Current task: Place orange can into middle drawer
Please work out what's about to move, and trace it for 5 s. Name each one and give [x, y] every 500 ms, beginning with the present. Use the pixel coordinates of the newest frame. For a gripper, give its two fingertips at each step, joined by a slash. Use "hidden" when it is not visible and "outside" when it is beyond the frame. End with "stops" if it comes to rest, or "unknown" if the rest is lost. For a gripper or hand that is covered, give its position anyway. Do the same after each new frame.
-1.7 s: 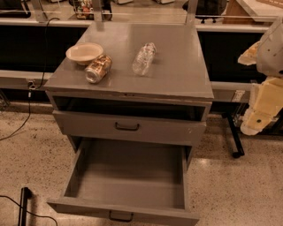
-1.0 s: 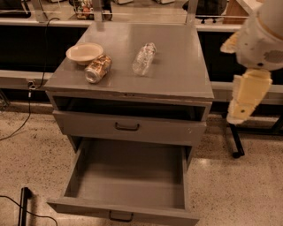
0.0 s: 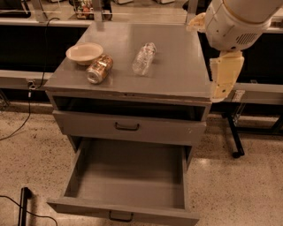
robot gripper: [188, 27]/[216, 100] [154, 40]/[198, 101] [125, 62]/[181, 104] [99, 83]/[163, 106] [75, 95]/[140, 107] [63, 89]/[124, 95] [67, 82]/[128, 89] [81, 70]/[136, 78] [86, 63]/[138, 75] [87, 58]/[136, 71] [88, 56]/[134, 69]

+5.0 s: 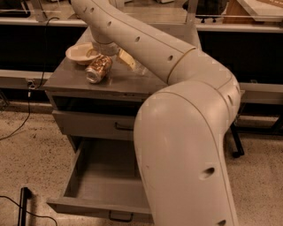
orange can: [99, 69] [99, 70] [101, 71] [101, 73] [99, 69] [98, 64] [89, 60] [84, 61] [94, 71] [100, 107] [113, 140]
white paper bowl: [84, 53] [84, 51] [80, 53] [77, 55] [78, 55] [78, 55] hidden hidden [78, 55] stops
robot gripper: [88, 56]/[134, 69] [87, 60]/[130, 74] [90, 64]/[123, 76] [92, 65]/[115, 75] [91, 61]/[113, 72] [90, 55]/[113, 67] [85, 47]/[111, 66] [84, 45]/[110, 68] [94, 54]/[117, 78] [101, 92]/[118, 115] [116, 124]/[129, 150]

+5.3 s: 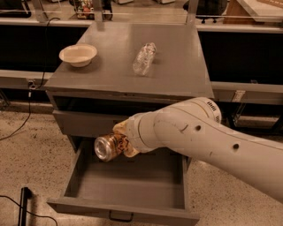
orange can: [113, 146] [124, 148] [146, 156] [161, 161] [158, 163] [152, 169] [151, 170] [149, 176] [147, 182] [140, 182] [136, 178]
robot gripper: [115, 130]/[128, 155] [126, 132]/[138, 158] [148, 142]/[157, 166] [162, 149]/[170, 172] [159, 151]/[166, 173] [152, 157]/[160, 179] [150, 159]/[158, 181] [147, 165]/[158, 185] [145, 172]/[157, 189] [139, 171]/[151, 188] [134, 167]/[146, 184]

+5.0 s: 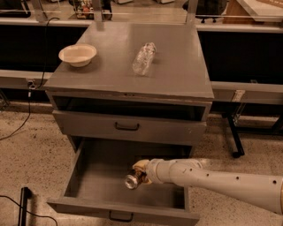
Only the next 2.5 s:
orange can: [136, 178] [127, 168] [119, 158] [117, 148] [115, 143] [115, 140]
robot gripper: [134, 167]/[146, 184] [132, 160]/[148, 187] [130, 154]/[149, 191] [130, 153]/[150, 191] [133, 152]/[150, 192] [135, 151]/[149, 192]

